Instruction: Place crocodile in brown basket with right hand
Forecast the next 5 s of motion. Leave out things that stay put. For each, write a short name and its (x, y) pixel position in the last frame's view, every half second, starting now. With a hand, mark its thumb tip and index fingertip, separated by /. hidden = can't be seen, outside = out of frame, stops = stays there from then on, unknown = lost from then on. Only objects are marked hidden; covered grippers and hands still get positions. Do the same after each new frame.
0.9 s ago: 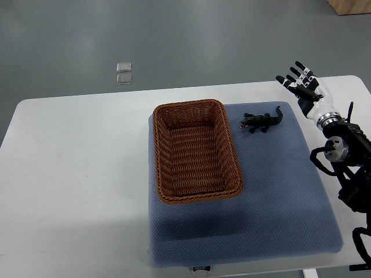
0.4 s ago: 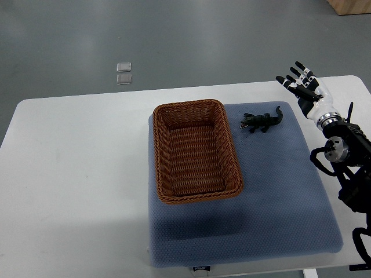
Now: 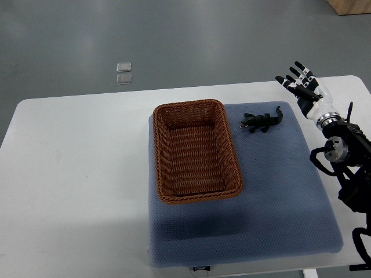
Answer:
five-fingered robot hand: (289, 87)/(277, 78) (289, 86)/(277, 76) (289, 85)/(276, 75) (278, 99)/(265, 78) (267, 112)/(253, 81) (272, 122)/(253, 89) (274, 127)/(251, 96) (270, 129)/(248, 102) (267, 132)/(247, 110) (265, 133)/(249, 115) (267, 131)/(251, 117)

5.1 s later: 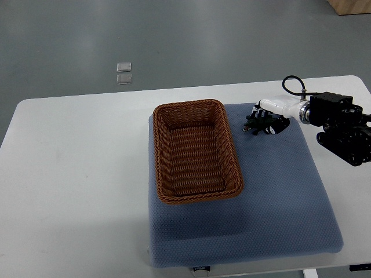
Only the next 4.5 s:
dark toy crocodile: (264, 123) (263, 122) (243, 116) (223, 110) (205, 109) (196, 128) (189, 143) stops
five-fingered robot hand: (267, 131)/(252, 117) (266, 130)/(253, 116) (248, 124)/(233, 110) (230, 119)/(214, 103) (215, 117)/(196, 99) (212, 130)/(187, 106) (214, 136)/(187, 105) (231, 106)/(225, 69) (251, 89)/(259, 61) (275, 81)/(289, 73)

